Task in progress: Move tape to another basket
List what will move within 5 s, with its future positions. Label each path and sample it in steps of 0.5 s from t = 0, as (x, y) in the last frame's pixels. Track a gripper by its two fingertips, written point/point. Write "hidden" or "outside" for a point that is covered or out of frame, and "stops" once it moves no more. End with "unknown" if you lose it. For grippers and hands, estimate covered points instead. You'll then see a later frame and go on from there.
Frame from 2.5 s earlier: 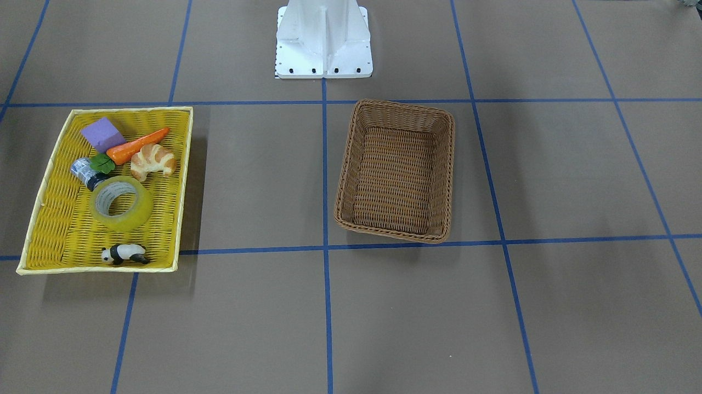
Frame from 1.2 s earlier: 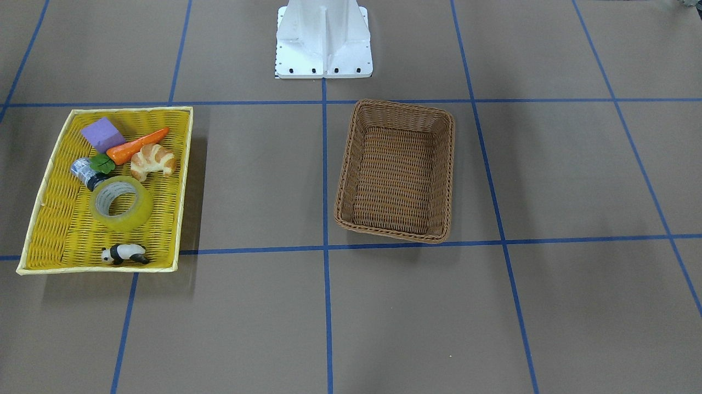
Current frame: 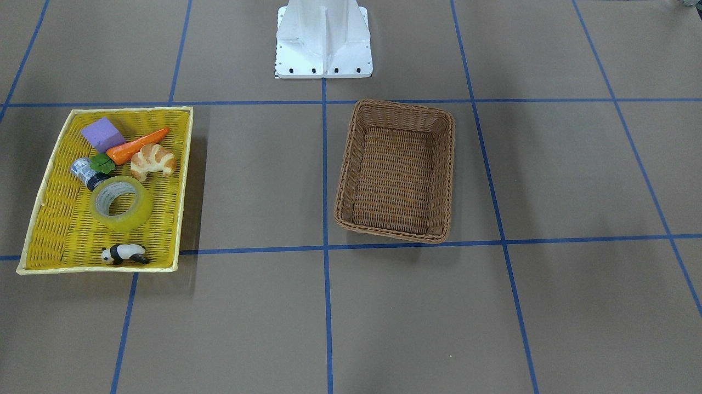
yellow tape roll: (121, 204) (121, 204) (121, 204) (121, 204) (121, 204) (121, 204) (121, 204) (121, 205) (133, 217) (202, 220) (253, 191)
robot's left gripper: outside outside outside outside outside outside outside outside outside outside/(665, 191) (679, 220)/(638, 209)
robot's right gripper: outside outside (61, 185)/(18, 213) (83, 189)/(45, 216) (100, 197)/(64, 222) (112, 196)/(78, 221) (112, 205)/(92, 218) (102, 215)/(93, 221) (112, 225)/(102, 230) (186, 229)/(177, 233) (236, 212)/(227, 217)

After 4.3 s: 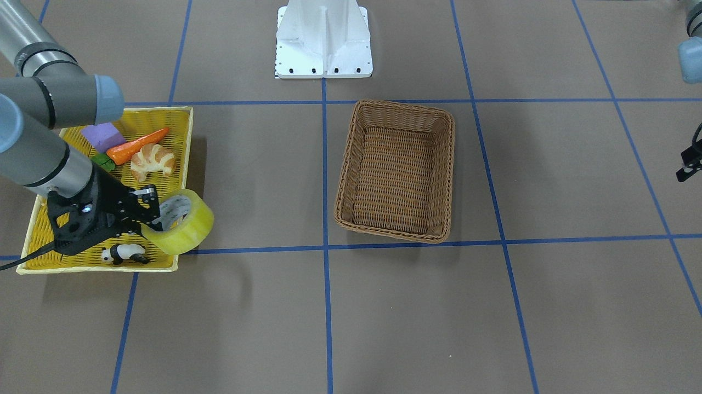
yellow tape roll: (178, 222) (237, 209) (278, 162) (314, 115) (333, 66) (352, 17) (355, 14) (359, 10) stops
robot's left gripper: outside/(682, 178) (697, 214)/(652, 204) (637, 214)/(611, 203) (546, 171)/(547, 155) (498, 126)/(517, 116) (443, 69)/(460, 55) (399, 23)/(410, 4) (387, 17)/(393, 2) (374, 9)/outside outside outside
robot's right gripper: (156, 229)/(146, 234) (220, 221)/(211, 226) (261, 191)/(253, 197) (308, 122)/(301, 130) (328, 65)/(323, 75) (348, 32)/(343, 43) (353, 24)/(349, 35) stops

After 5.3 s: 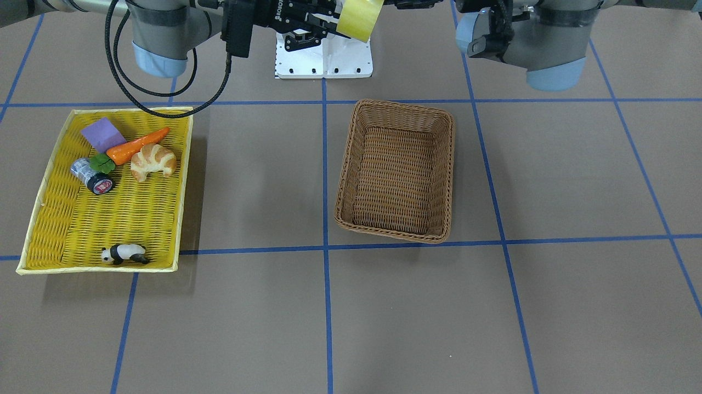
yellow tape roll: (362, 8) (367, 20) (371, 32) (376, 44) (391, 104) (399, 122) (405, 131) (411, 139) (408, 149) (403, 159) (397, 169)
robot's left gripper: outside outside outside (377, 39)/(377, 36) (387, 108)/(384, 106) (408, 131)/(401, 131) (410, 143)/(402, 144) (401, 142)/(393, 144) (393, 149)/(385, 151) (403, 159)/(380, 164) (466, 132)/(424, 135)
robot's right gripper: (358, 22)/(353, 33) (359, 19)/(352, 37) (354, 6)/(338, 52) (307, 44)/(286, 88) (187, 107)/(157, 141) (39, 174)/outside outside outside outside outside outside

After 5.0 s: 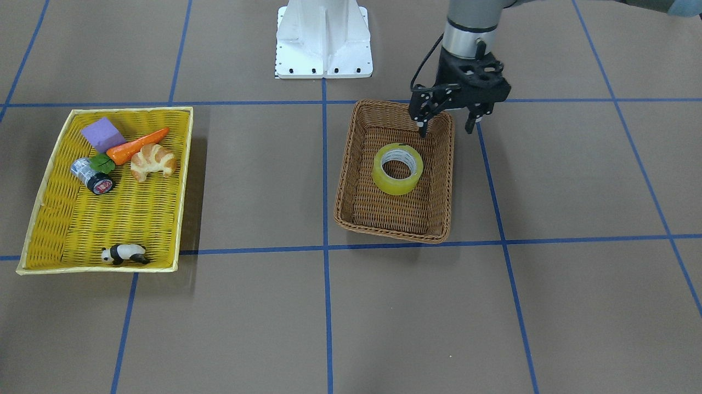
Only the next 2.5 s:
robot's left gripper: (466, 132)/(424, 135) (564, 131)/(517, 132) (696, 147)/(647, 143) outside/(701, 147) outside outside

